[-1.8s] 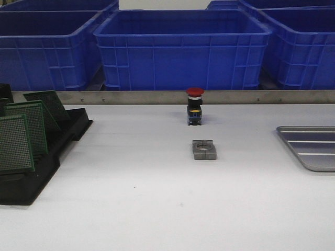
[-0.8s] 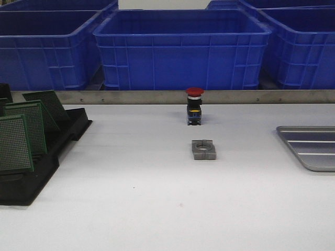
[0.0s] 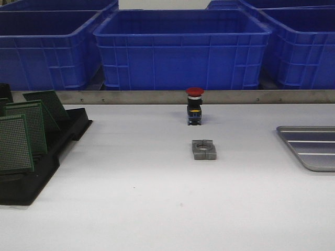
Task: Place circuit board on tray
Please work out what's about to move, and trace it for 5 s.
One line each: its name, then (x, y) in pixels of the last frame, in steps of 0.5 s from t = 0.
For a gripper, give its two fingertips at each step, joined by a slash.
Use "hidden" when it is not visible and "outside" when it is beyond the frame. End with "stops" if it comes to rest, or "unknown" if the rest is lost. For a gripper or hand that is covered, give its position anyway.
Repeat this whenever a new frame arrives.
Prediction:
green perforated circuit board: hidden hidden hidden hidden hidden hidden hidden (2, 63) (18, 44) (47, 35) (80, 64)
robot's left gripper: outside outside outside outside outside outside outside outside outside (12, 3)/(12, 3) (84, 67)/(84, 67)

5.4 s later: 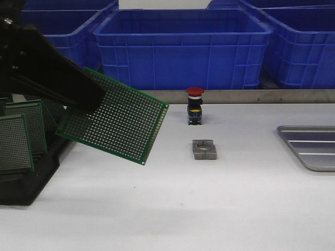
green perforated circuit board: (113, 116) (114, 117) (114, 117) (114, 117) (114, 117) (114, 117) (114, 120) (115, 120) (192, 97) (288, 85) (315, 116)
robot's left gripper: (108, 111)/(108, 111) (109, 112)/(109, 112) (109, 112)/(109, 112) (109, 111)/(109, 111) (109, 111)/(109, 111) (109, 111)/(109, 111) (109, 111)/(109, 111) (108, 111)/(110, 111) (89, 80)/(95, 78) (91, 75)/(96, 71) (91, 75)/(96, 71)
robot's right gripper: outside outside outside (275, 61)/(312, 68) (172, 79)/(179, 73) (122, 112)/(137, 99) (122, 114)/(126, 110) (123, 114)/(123, 114) (192, 93)/(192, 93) (305, 74)/(306, 75) (333, 118)/(334, 118)

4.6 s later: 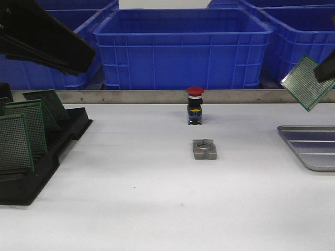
green perforated circuit board: (308, 84) (317, 124) (318, 144) stops
robot's left gripper: (91, 75)/(96, 71) (91, 75)/(96, 71) (91, 75)/(96, 71) (75, 60)/(75, 66) (1, 78)/outside outside outside outside outside outside outside
robot's right gripper: (321, 80)/(321, 81) (333, 124)/(334, 124) (322, 120)/outside (320, 73)/outside (317, 57)/outside (317, 57)/outside (317, 57)/outside (317, 57)/outside (317, 57)/outside (318, 57)/outside (316, 57)/outside

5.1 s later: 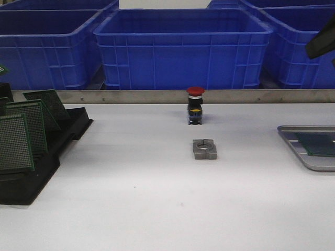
green perforated circuit board: (1, 70) (70, 74) (120, 94) (130, 96) (133, 93) (181, 82) (269, 69) (318, 87) (328, 119) (321, 142) (321, 142)
robot's left gripper: outside (75, 58)/(75, 59) (130, 97)/(131, 98) (139, 91)/(139, 92) (141, 88)/(141, 90) (127, 54)/(137, 78) (115, 41)/(126, 64) (116, 40)/(128, 62) (116, 40)/(128, 62) (116, 39)/(128, 62) outside
robot's right gripper: (314, 57)/outside (258, 65)/(272, 66) (180, 97)/(186, 79) (137, 109)/(150, 93) (141, 104)/(142, 103) (174, 91)/(175, 91) (277, 74)/(277, 74) outside outside (332, 113)/outside outside

